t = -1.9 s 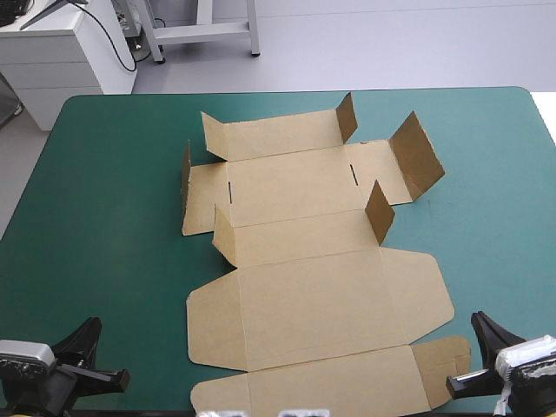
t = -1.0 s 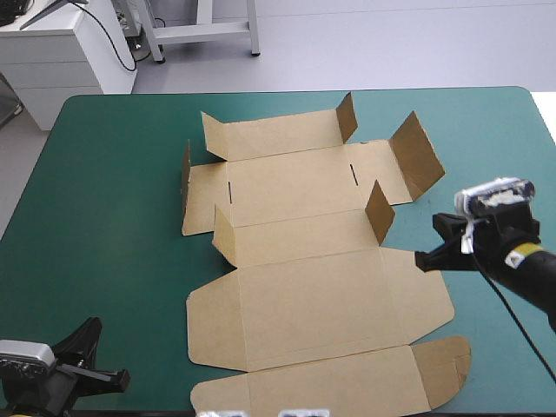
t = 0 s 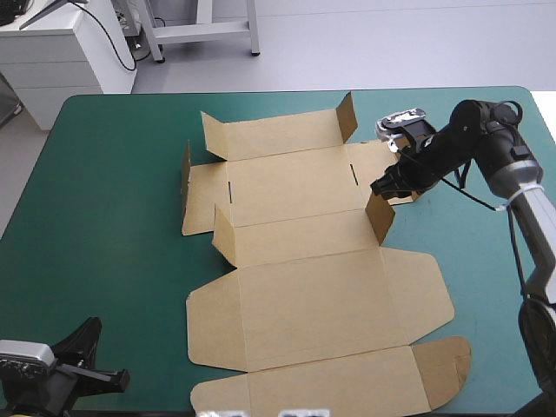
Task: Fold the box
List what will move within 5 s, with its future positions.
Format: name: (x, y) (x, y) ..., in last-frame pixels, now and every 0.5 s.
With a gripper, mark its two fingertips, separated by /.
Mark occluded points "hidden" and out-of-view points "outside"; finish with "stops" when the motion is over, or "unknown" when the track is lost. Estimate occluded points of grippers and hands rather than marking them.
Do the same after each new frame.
brown cardboard box: (314, 265) (314, 265) (314, 265) (321, 258) (296, 252) (301, 255) (306, 258) stops
left gripper: (93, 318)/(99, 320) (93, 318)/(99, 320) (93, 318)/(99, 320) (93, 318)/(99, 320) (93, 318)/(99, 320) (92, 316)/(98, 317) (91, 314)/(98, 315) (101, 303)/(106, 306) (117, 288)/(120, 292) (132, 272)/(132, 278) (125, 247)/(125, 254)
right gripper: (386, 195)/(397, 193) (381, 205)/(390, 203) (375, 216)/(382, 213) (361, 189)/(368, 188) (321, 171)/(322, 163) (325, 155)/(327, 139) (329, 140)/(333, 115) (357, 156)/(362, 134) (397, 189)/(402, 176) (436, 221)/(442, 217) (450, 251)/(455, 247)

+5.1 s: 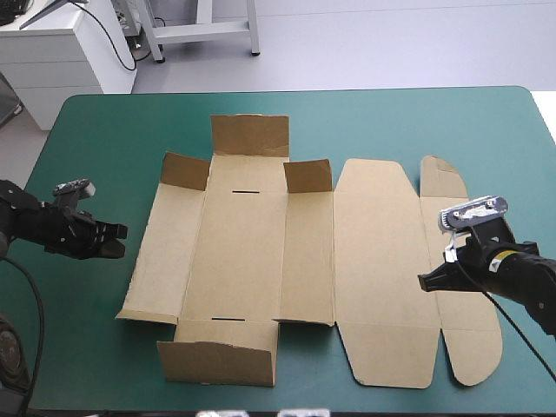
brown cardboard box: (308, 259) (308, 259) (308, 259) (309, 258) (306, 258) (297, 256) (286, 265) (292, 264) stops
left gripper: (124, 247)/(124, 254) (135, 254)/(141, 250) (150, 259)/(157, 252) (167, 261)/(173, 257) (182, 234)/(187, 233) (195, 173)/(199, 175) (248, 145)/(250, 152) (262, 162)/(262, 169) (264, 168)/(264, 175) stops
right gripper: (451, 255)/(456, 250) (453, 256)/(459, 252) (455, 257)/(460, 253) (456, 257)/(461, 253) (456, 257)/(461, 253) (456, 258)/(461, 254) (456, 260)/(461, 255) (457, 248)/(462, 243) (447, 177)/(452, 172) (420, 153)/(425, 150) (393, 130)/(398, 127)

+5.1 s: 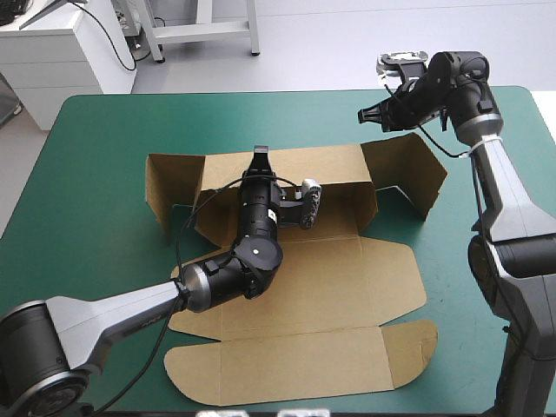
right gripper: (387, 124)/(392, 122) (397, 143)/(402, 140) (407, 161)/(413, 159) (409, 165)/(414, 163) (408, 166)/(414, 164) (399, 182)/(410, 177) (386, 206)/(404, 196) (374, 222)/(401, 206) (363, 228)/(393, 211) (358, 200)/(390, 192) (368, 191)/(379, 188)

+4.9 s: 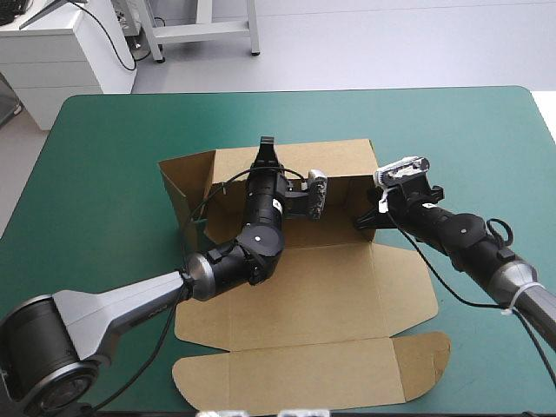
brown cardboard box: (294, 272) (298, 267) (303, 262) (307, 258) (308, 259) (308, 259) (308, 260) (313, 258) (310, 236) (312, 263) (315, 280)
left gripper: (268, 160)/(268, 167) (278, 171)/(278, 186) (288, 182)/(287, 205) (291, 196)/(291, 225) (276, 217)/(278, 248) (229, 198)/(231, 218) (146, 170)/(146, 178) (115, 188)/(115, 194) stops
right gripper: (368, 193)/(380, 190) (367, 183)/(377, 180) (366, 173)/(375, 170) (365, 166)/(374, 163) (367, 168)/(375, 166) (369, 170)/(377, 168) (369, 171)/(377, 169) (373, 166)/(381, 165) (384, 146)/(393, 144) (396, 173)/(405, 171) (395, 192)/(404, 191)

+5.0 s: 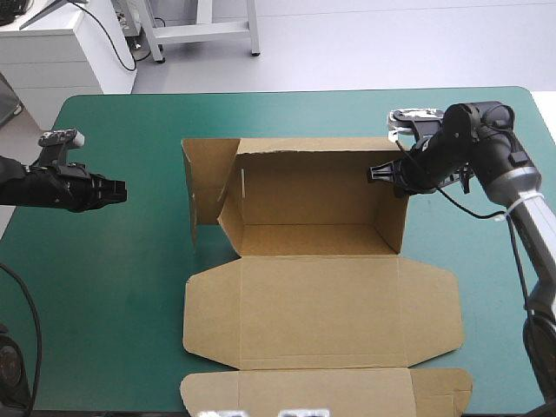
brown cardboard box: (314, 280) (325, 281) (319, 278) (317, 277) (317, 277) (317, 277) (308, 266) (302, 238) (291, 227) (310, 235) (318, 239)
left gripper: (118, 190)/(118, 196) (128, 196)/(128, 203) (129, 197)/(129, 204) (129, 197)/(129, 204) (129, 197)/(129, 204) (129, 197)/(129, 204) (129, 197)/(129, 204) (128, 183)/(128, 190) (150, 169)/(150, 176) (203, 151)/(203, 158) (221, 155)/(221, 162)
right gripper: (395, 193)/(404, 191) (385, 183)/(394, 181) (373, 190)/(390, 188) (362, 176)/(400, 173) (369, 204)/(411, 203) (365, 207)/(398, 207) (371, 203)/(384, 202) (381, 174)/(390, 173) (377, 157)/(386, 155) (377, 163)/(387, 161) (379, 166)/(389, 164)

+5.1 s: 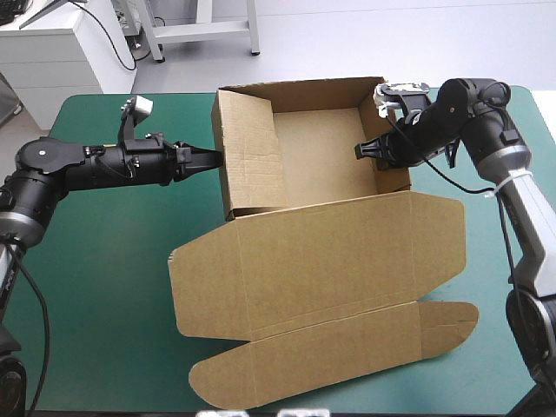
brown cardboard box: (319, 240) (320, 236) (321, 233) (323, 234) (328, 225) (319, 201) (309, 189) (298, 232) (293, 271) (296, 281) (283, 291)
left gripper: (222, 155)/(222, 162) (222, 157)/(223, 158) (222, 159)/(223, 154) (217, 165)/(229, 158) (221, 182)/(243, 173) (217, 169)/(232, 167) (203, 157)/(211, 157) (209, 177)/(217, 177) (214, 207)/(223, 205) (216, 215)/(231, 216) (203, 216)/(237, 219)
right gripper: (380, 166)/(389, 164) (381, 163)/(391, 162) (383, 161)/(392, 159) (377, 157)/(385, 156) (374, 148)/(383, 146) (377, 139)/(386, 137) (378, 137)/(386, 135) (364, 168)/(372, 167) (362, 208)/(370, 207) (363, 216)/(379, 214) (353, 218)/(388, 215)

